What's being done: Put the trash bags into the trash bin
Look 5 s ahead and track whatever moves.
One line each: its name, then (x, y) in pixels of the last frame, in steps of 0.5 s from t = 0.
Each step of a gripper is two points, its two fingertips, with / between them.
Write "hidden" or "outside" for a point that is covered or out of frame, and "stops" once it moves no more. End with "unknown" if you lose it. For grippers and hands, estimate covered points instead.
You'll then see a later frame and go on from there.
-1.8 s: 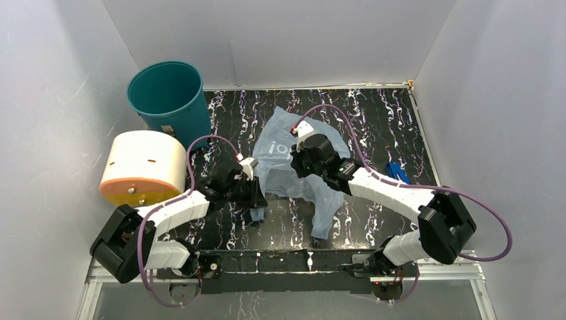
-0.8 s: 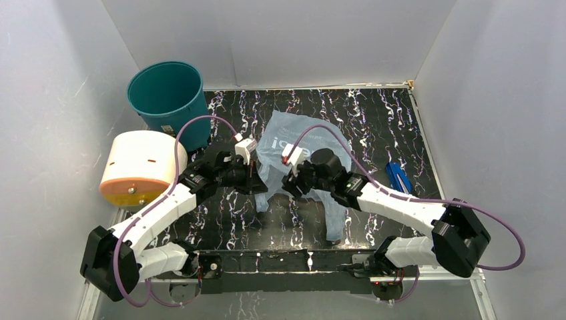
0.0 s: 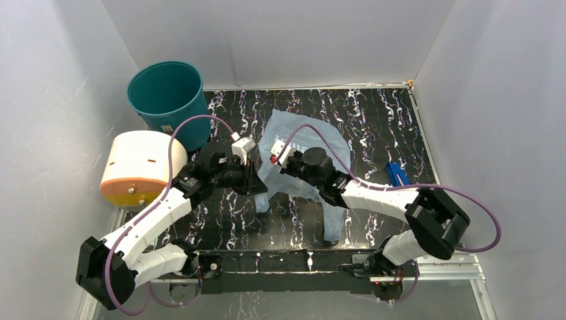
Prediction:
robot's left gripper: (265, 188)/(267, 189) (265, 179)/(277, 182) (274, 183)/(283, 187) (278, 175)/(287, 180) (287, 182)/(293, 188) (288, 182)/(291, 185) (290, 181)/(295, 185) (290, 184)/(292, 185) (286, 182)/(287, 183) (280, 183)/(281, 183) (267, 188)/(268, 189)
robot's right gripper: (280, 154)/(280, 154) (279, 146)/(279, 146) (283, 140)/(283, 140) (281, 147)/(281, 147) (278, 142)/(278, 142) (283, 138)/(283, 138) (280, 141)/(280, 141) (280, 140)/(280, 140) (280, 142)/(294, 141) (304, 196)/(314, 183) (308, 217)/(315, 207)

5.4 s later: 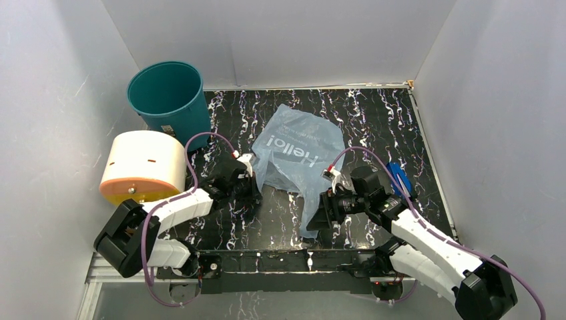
translucent blue trash bag: (298, 156) (298, 155) (298, 155) (297, 155) (295, 154) (294, 154) (293, 156) (293, 155) (293, 154) (293, 147) (295, 141)
robot's right gripper: (306, 227)/(313, 221) (305, 238)/(312, 233) (298, 233)/(305, 224) (295, 231)/(302, 221) (288, 241)/(291, 226) (284, 237)/(287, 222) (272, 234)/(276, 219) (265, 225)/(271, 212) (262, 211)/(262, 211) (275, 200)/(275, 200) (293, 174)/(293, 174)

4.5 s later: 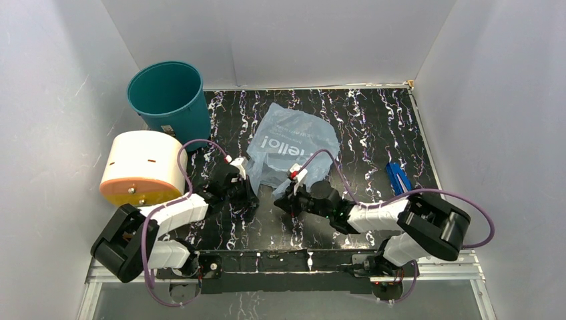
translucent blue trash bag: (293, 147) (295, 141) (298, 126) (300, 111) (301, 117) (298, 135) (291, 130) (283, 126) (285, 136) (289, 149) (288, 153)
robot's left gripper: (258, 200)/(259, 200) (263, 184)/(264, 184) (270, 91)/(271, 92) (269, 170)/(270, 171) (264, 161)/(265, 161) (255, 87)/(257, 87) (261, 195)/(262, 195) (262, 141)/(263, 142) (270, 150)/(271, 151) (273, 161)/(274, 161) (272, 161)/(273, 161)
robot's right gripper: (275, 201)/(275, 201) (295, 170)/(295, 170) (319, 91)/(319, 91) (324, 148)/(324, 148) (332, 147)/(332, 147) (355, 85)/(355, 85) (334, 177)/(334, 177) (346, 125)/(346, 125) (327, 137)/(327, 137) (310, 170)/(313, 168) (290, 205)/(296, 202)

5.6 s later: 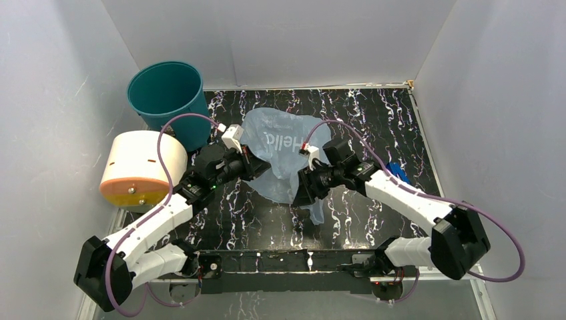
translucent blue trash bag: (287, 157) (288, 158) (288, 157) (287, 151) (287, 153) (288, 155) (287, 155) (288, 160) (289, 162) (289, 155) (288, 144)
robot's left gripper: (270, 164)/(270, 164) (269, 166)/(269, 166) (268, 166)/(269, 166) (269, 166)/(270, 166) (278, 166)/(279, 166) (281, 165)/(282, 165) (281, 165)/(282, 165) (273, 174)/(275, 174) (271, 183)/(273, 183) (274, 182)/(277, 182) (262, 182)/(273, 183)
robot's right gripper: (293, 204)/(300, 199) (300, 221)/(312, 205) (309, 208)/(309, 208) (302, 171)/(302, 171) (296, 177)/(295, 173) (280, 189)/(284, 184) (279, 176)/(285, 170) (289, 203)/(296, 195) (303, 221)/(308, 218) (296, 196)/(296, 196) (293, 179)/(293, 179)

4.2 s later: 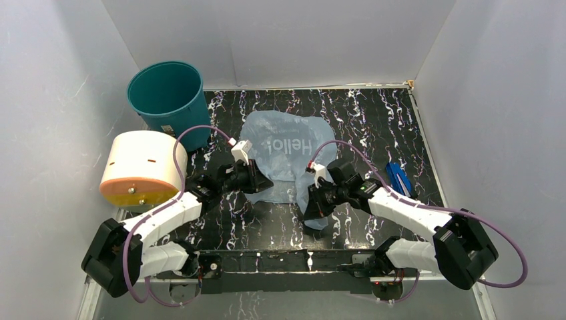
translucent blue trash bag: (289, 161) (289, 150) (288, 142) (288, 142) (288, 142) (289, 142) (291, 143) (292, 145) (292, 148) (292, 152) (292, 153)
robot's left gripper: (271, 183)/(273, 183) (270, 183)/(277, 183) (263, 178)/(276, 180) (259, 177)/(274, 180) (270, 176)/(283, 177) (281, 168)/(282, 168) (287, 151)/(288, 150) (287, 154)/(287, 153) (283, 164)/(283, 163) (283, 168)/(284, 168) (280, 180)/(281, 180)
robot's right gripper: (304, 217)/(304, 217) (293, 179)/(293, 179) (293, 178)/(294, 178) (295, 179)/(296, 179) (295, 180)/(297, 180) (291, 178)/(294, 178) (280, 166)/(284, 169) (281, 161)/(286, 164) (296, 170)/(308, 165) (307, 197)/(320, 192) (310, 215)/(320, 213)

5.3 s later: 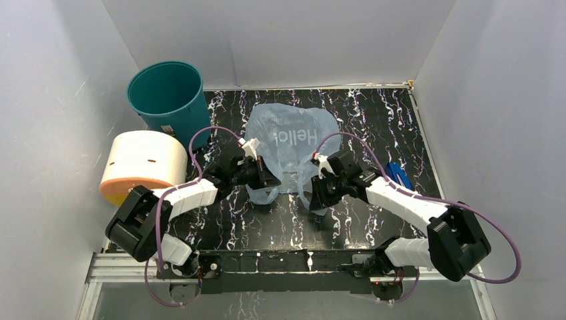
translucent blue trash bag: (293, 154) (293, 154) (293, 149) (293, 147) (294, 147) (294, 148) (296, 146) (326, 135) (347, 131) (348, 141) (349, 147)
robot's left gripper: (280, 182)/(281, 182) (279, 185)/(279, 184) (279, 183)/(280, 183) (287, 162)/(287, 162) (288, 155)/(288, 155) (288, 156)/(288, 156) (278, 161)/(285, 153) (248, 139)/(271, 139) (204, 90)/(233, 90) (184, 94)/(210, 93) (206, 101)/(212, 100)
robot's right gripper: (310, 208)/(313, 207) (302, 213)/(310, 209) (302, 198)/(303, 198) (282, 172)/(287, 173) (280, 169)/(285, 171) (279, 167)/(279, 168) (292, 169)/(292, 169) (347, 128)/(347, 128) (337, 152)/(337, 152) (330, 155)/(330, 155) (327, 156)/(327, 156)

